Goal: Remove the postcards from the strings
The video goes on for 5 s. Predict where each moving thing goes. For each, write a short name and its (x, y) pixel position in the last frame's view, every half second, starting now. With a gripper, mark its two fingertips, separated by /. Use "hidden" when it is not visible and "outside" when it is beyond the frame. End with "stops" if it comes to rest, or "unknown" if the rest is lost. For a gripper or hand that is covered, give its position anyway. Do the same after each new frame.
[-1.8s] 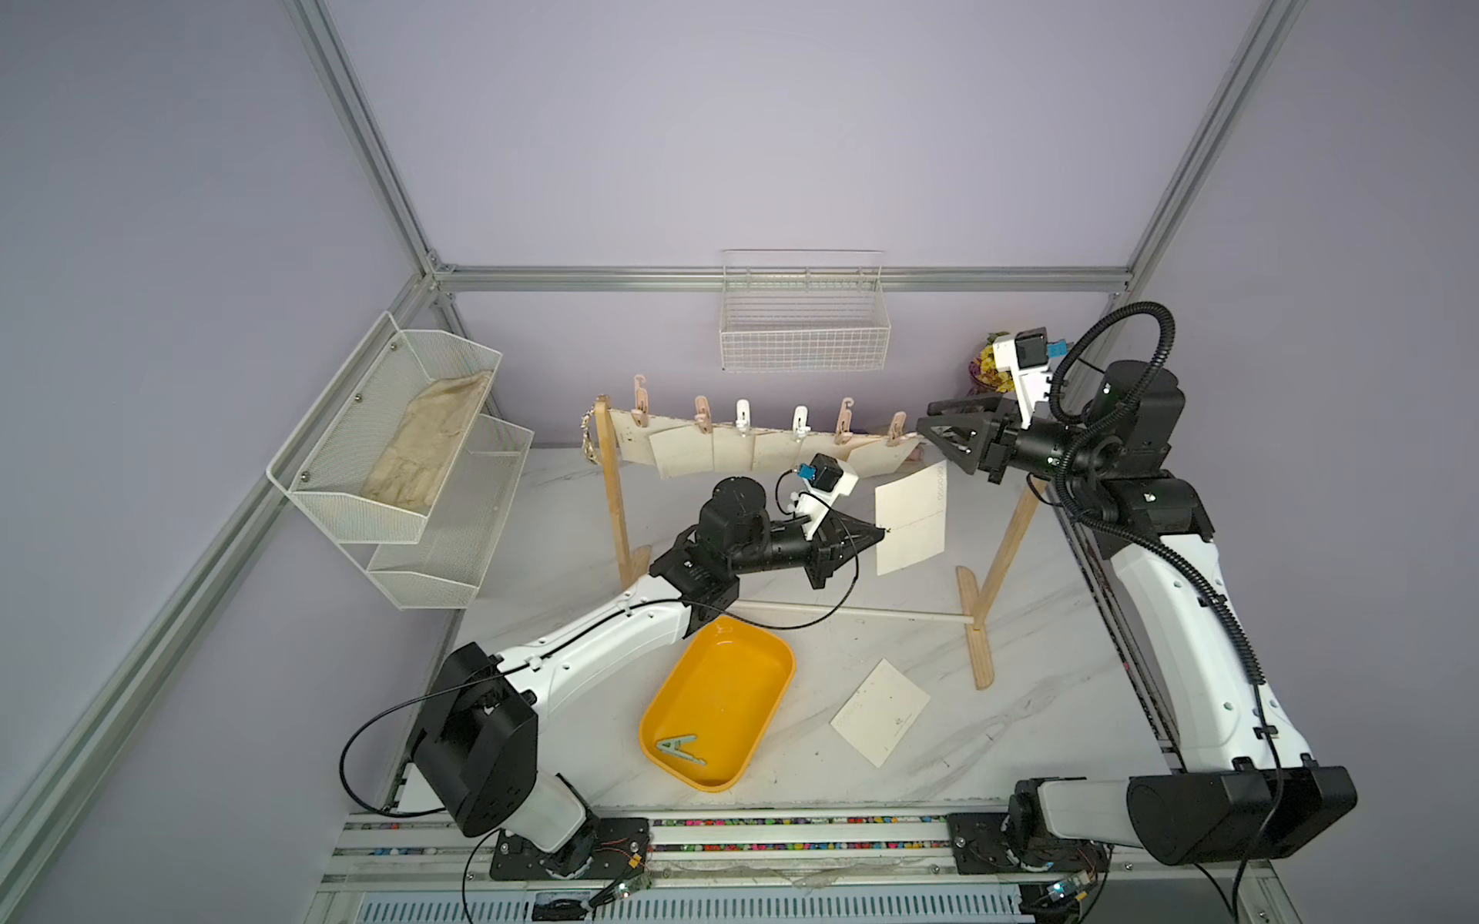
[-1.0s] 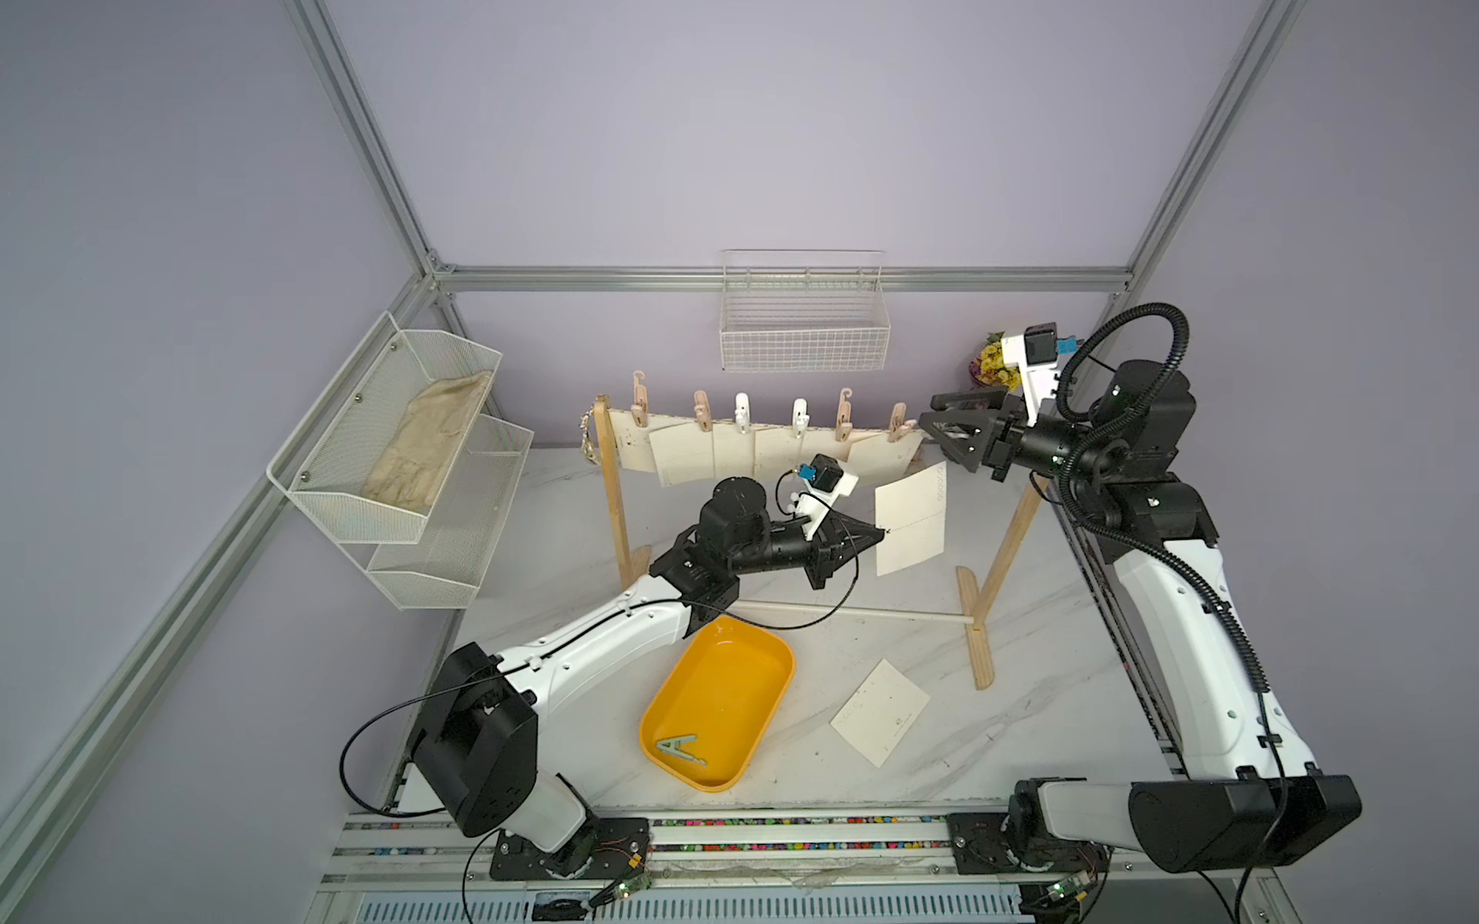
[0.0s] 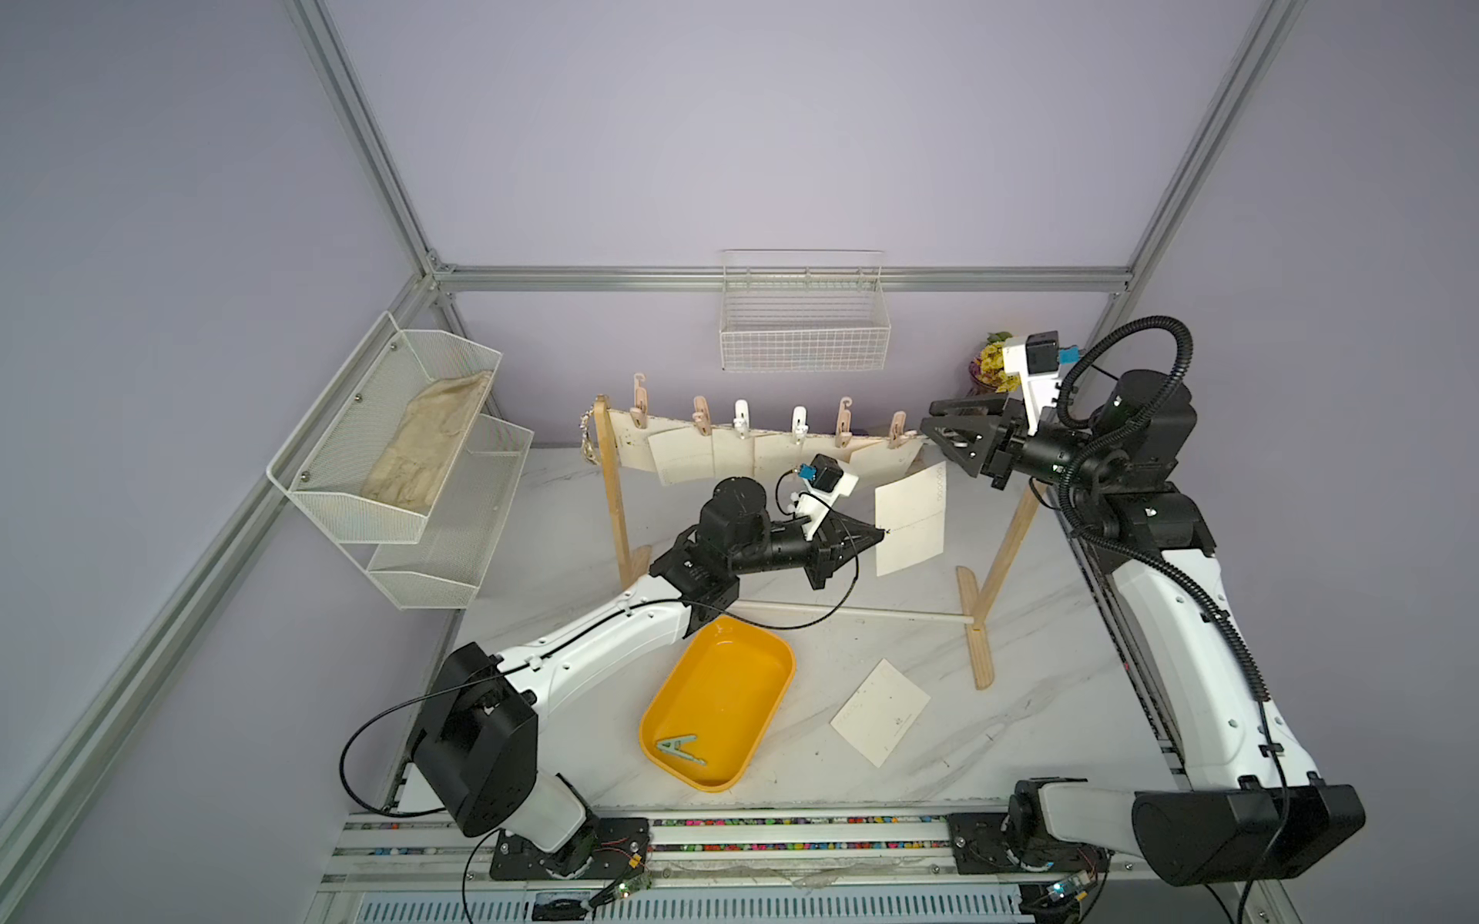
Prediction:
cream postcard: (910, 517) (910, 517) (910, 517) (899, 572) (864, 624) (854, 683) (867, 705) (880, 697) stops
robot's left gripper: (880, 532)/(881, 534) (880, 532)/(881, 534) (880, 533)/(881, 534) (871, 569)/(872, 570) (832, 626)/(833, 627) (826, 678)/(827, 679) (865, 686)/(869, 689) (855, 652)/(871, 668) (825, 536)/(855, 582) (823, 477)/(857, 511) (850, 485)/(872, 510)
robot's right gripper: (923, 424)/(931, 409) (926, 417)/(932, 406) (929, 408)/(946, 389) (1012, 373)/(1044, 347) (1019, 426)/(1049, 404) (1007, 454)/(1038, 439) (1020, 456)/(1055, 448) (970, 457)/(999, 446) (955, 414)/(975, 376) (917, 362)/(934, 325) (940, 378)/(950, 340)

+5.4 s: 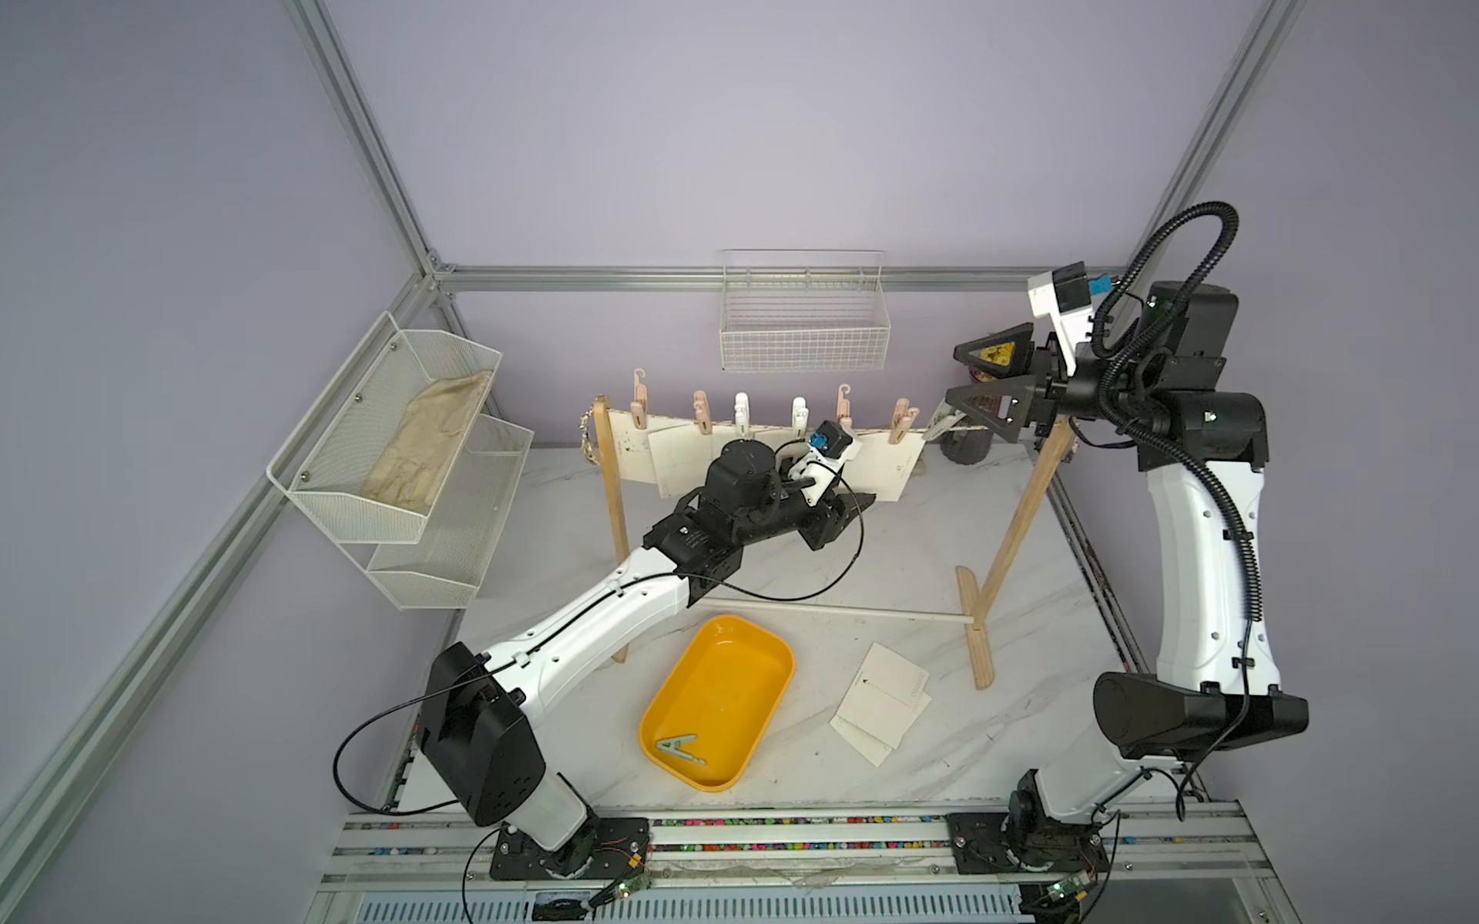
cream postcard: (880, 467) (880, 467) (878, 469) (876, 471) (878, 473) (880, 474) (881, 475) (884, 483) (881, 493) stops
pink clothespin: (901, 420) (901, 420) (897, 423) (897, 423) (899, 421) (901, 420) (899, 417) (902, 409) (908, 399) (913, 388) (915, 418)
robot's left gripper: (852, 474)/(872, 497) (857, 481)/(874, 501) (859, 481)/(875, 500) (865, 487)/(873, 496) (869, 492)/(870, 493) (871, 491)/(872, 492) (873, 493)/(874, 494) (873, 502)/(874, 504) (871, 515)/(872, 517) stops
robot's right gripper: (949, 395)/(956, 353) (924, 410)/(928, 371) (884, 423)/(887, 388) (882, 421)/(885, 395) (883, 416)/(885, 398) (883, 411)/(885, 395) (885, 403)/(886, 389) (889, 392)/(893, 377) (899, 378)/(905, 364) (908, 367)/(915, 354) (927, 350)/(936, 339)

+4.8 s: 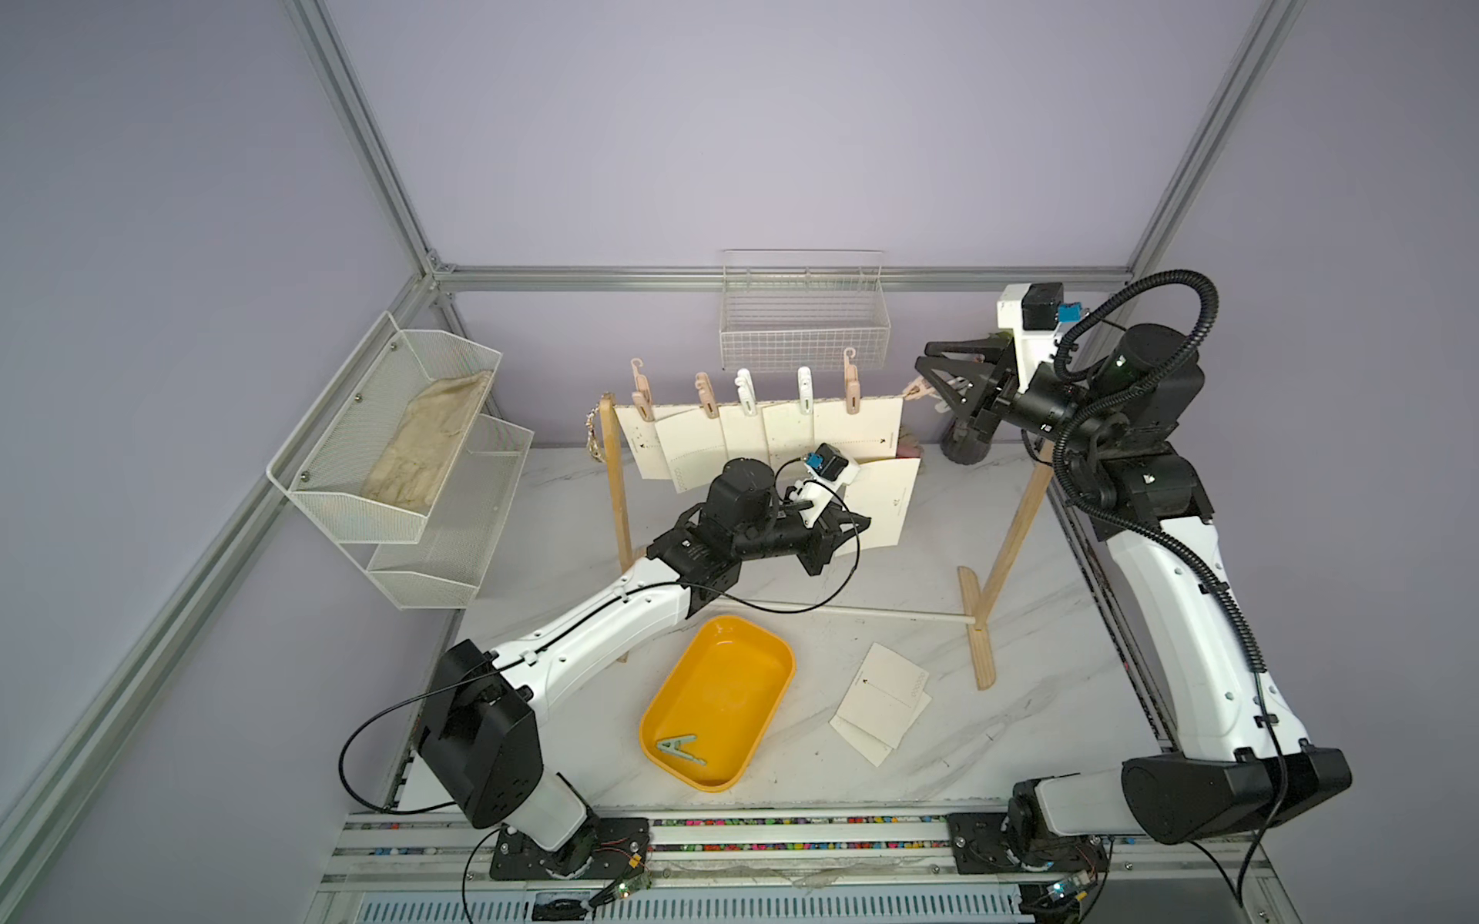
cream postcard: (878, 504) (876, 510) (883, 547) (900, 639) (894, 705) (885, 711) (884, 718) (882, 724) stops
grey clothespin: (940, 404) (956, 393) (984, 409) (1019, 477) (1013, 535) (1008, 545) (924, 571) (841, 597) (758, 624) (698, 704) (698, 705)
pink clothespin: (922, 386) (916, 417) stops
robot's left gripper: (866, 521)/(867, 522) (864, 525)/(865, 527) (864, 546)/(865, 547) (887, 649)/(887, 651) (872, 725)/(873, 727) (878, 706)/(880, 715) (868, 655)/(876, 689) (751, 545)/(790, 590) (625, 512)/(689, 535) (662, 516)/(723, 549) (794, 580)/(822, 638)
robot's right gripper: (920, 361)/(929, 348) (931, 342)/(940, 331) (965, 342)/(975, 327) (1010, 434)/(1016, 411) (1003, 493)/(1007, 472) (986, 492)/(990, 474) (980, 492)/(985, 474) (930, 497)/(932, 482) (721, 599)/(726, 577) (721, 577)/(739, 539) (906, 458)/(946, 434)

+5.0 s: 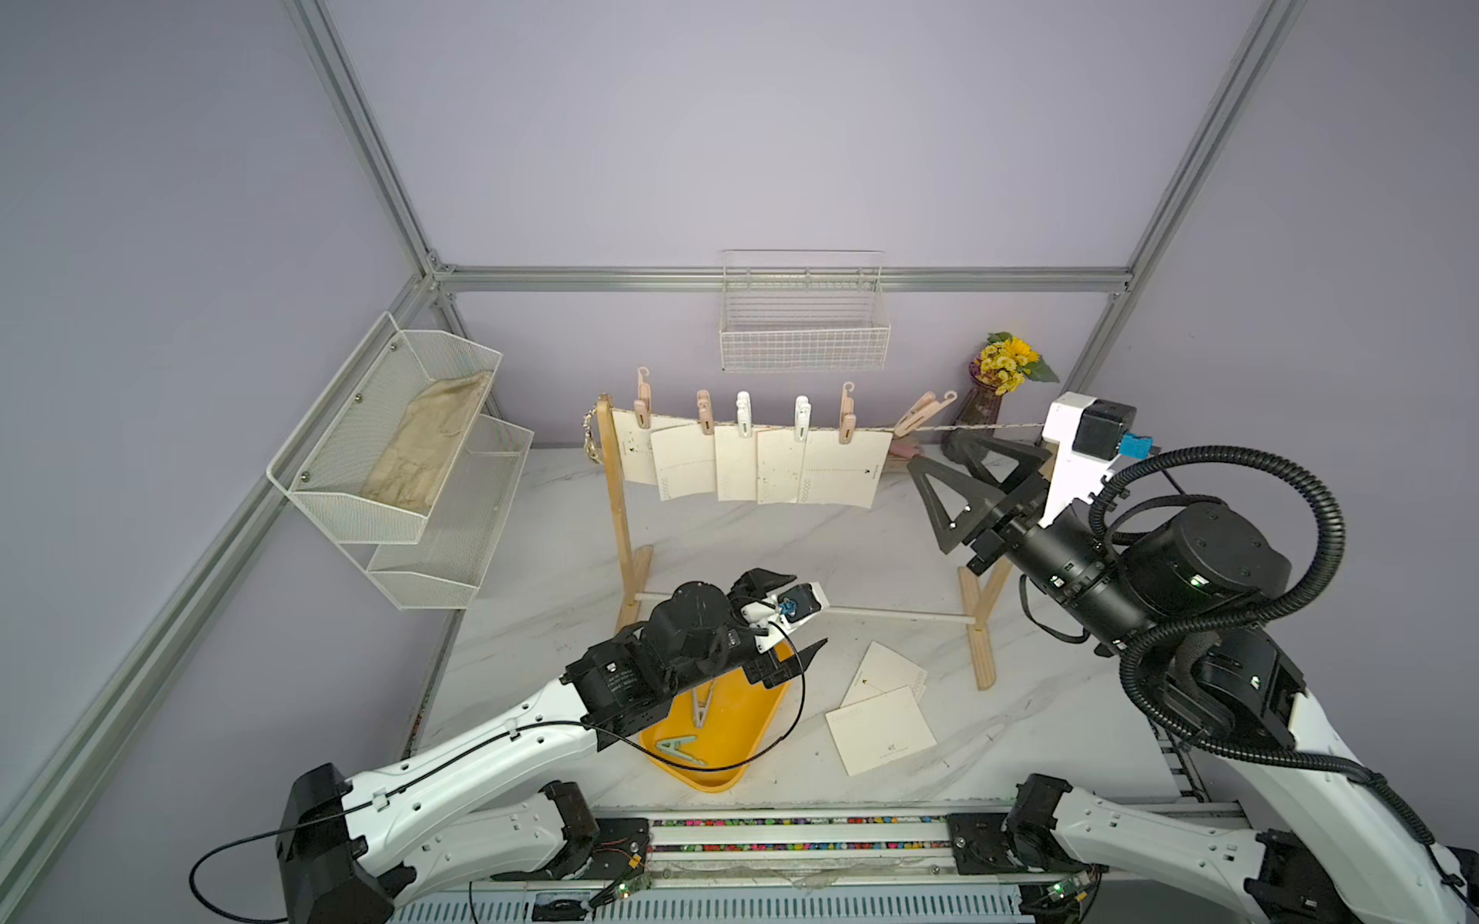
robot's left gripper: (794, 580)/(822, 638) (821, 603)/(842, 674) stops
robot's right gripper: (906, 458)/(946, 434) (891, 427)/(935, 421) (927, 384)/(971, 383) (890, 389)/(927, 380) (880, 393)/(898, 384) (884, 389)/(891, 385) (884, 382)/(897, 373) (878, 394)/(889, 382) (880, 395)/(887, 387) (877, 402)/(893, 380) (902, 400)/(924, 373)

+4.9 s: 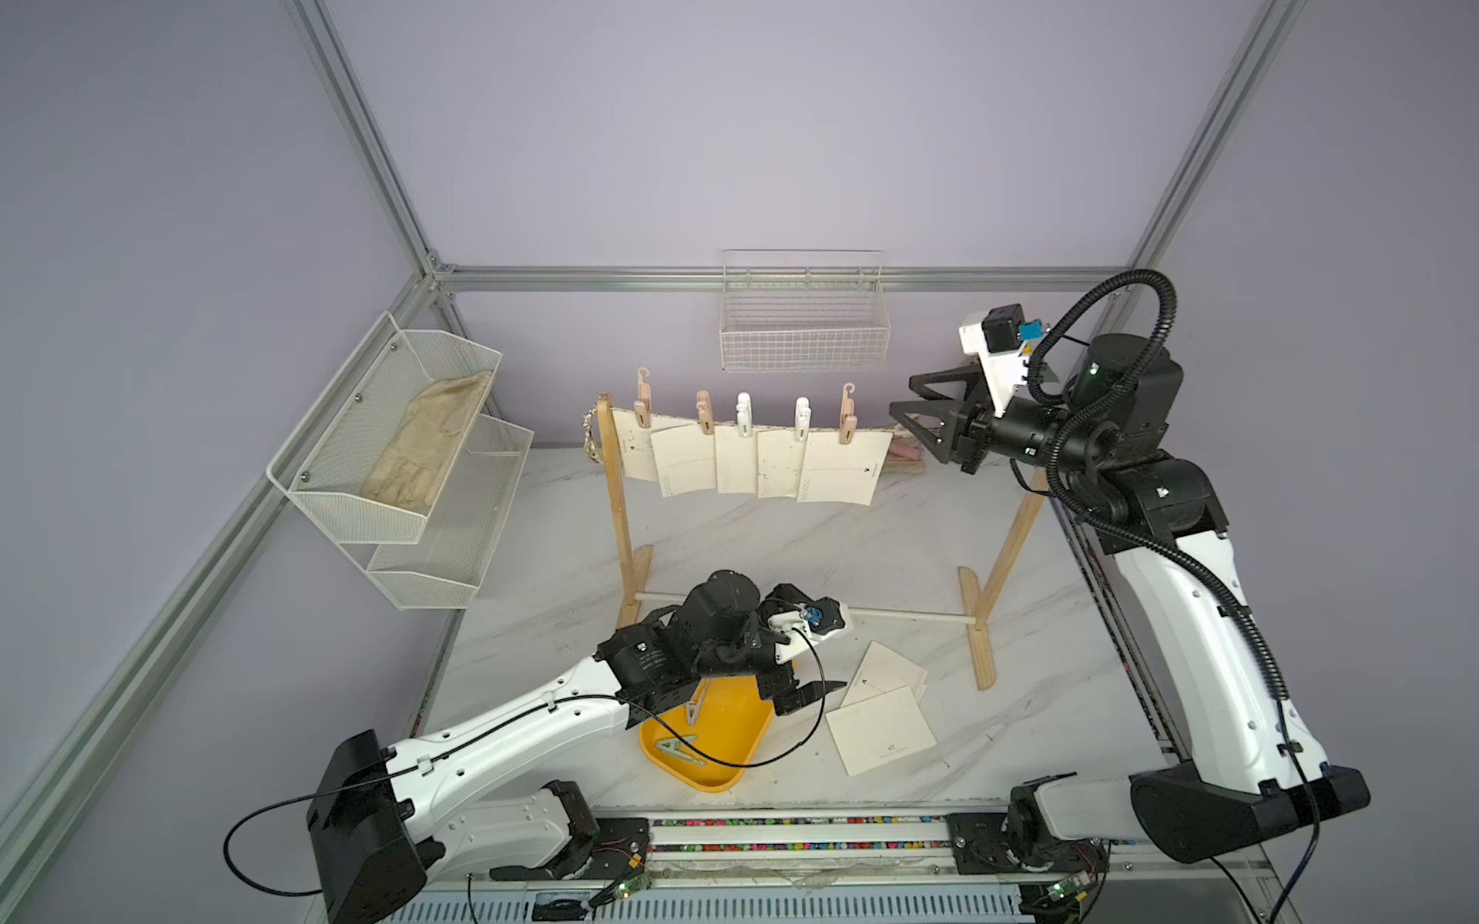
robot's left gripper: (823, 612)/(842, 683) (818, 609)/(839, 679) (794, 583)/(827, 648) (787, 573)/(822, 637) (786, 572)/(822, 636) (786, 572)/(822, 636) (783, 559)/(820, 624) stops
robot's right gripper: (893, 407)/(911, 383) (957, 349)/(990, 341) (944, 342)/(947, 385) (934, 362)/(934, 410) (959, 375)/(954, 434) (935, 403)/(932, 462) (927, 387)/(924, 440) (921, 382)/(919, 425) (922, 402)/(922, 438) (928, 415)/(927, 444) (925, 415)/(924, 438)

